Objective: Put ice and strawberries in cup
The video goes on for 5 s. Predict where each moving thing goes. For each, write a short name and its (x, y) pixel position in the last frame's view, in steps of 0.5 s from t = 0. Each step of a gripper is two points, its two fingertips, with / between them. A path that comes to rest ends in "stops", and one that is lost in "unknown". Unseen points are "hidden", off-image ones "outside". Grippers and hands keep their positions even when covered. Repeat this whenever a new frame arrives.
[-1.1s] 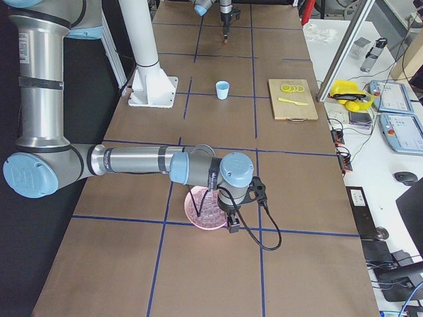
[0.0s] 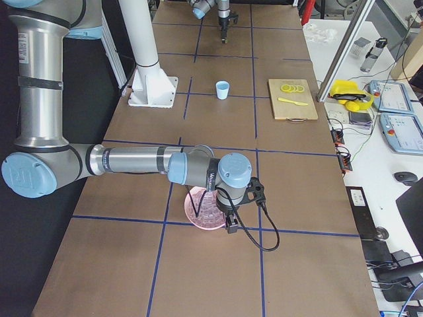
small red strawberry: (224, 42) (223, 41) (222, 40) (224, 39) (225, 39) (227, 39) (227, 60) (226, 70) (224, 78) (223, 86) (223, 87)
robot's left gripper: (222, 39)/(220, 45) (221, 42)/(220, 45) (220, 42)/(220, 44) (218, 39)/(217, 41) (222, 38)/(222, 41) (224, 43)/(224, 46) (223, 60)/(224, 63) (223, 76)/(223, 78) (221, 79)/(221, 82) (220, 75)/(222, 84) (220, 66)/(220, 75)

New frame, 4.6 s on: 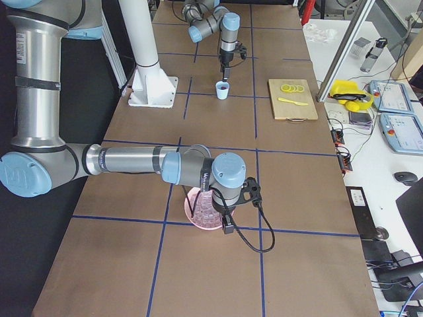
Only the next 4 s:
robot's left gripper: (220, 74)/(222, 83) (221, 60)/(220, 68) (232, 32)/(227, 39) (236, 11)/(231, 16) outside/(232, 3) outside outside stops

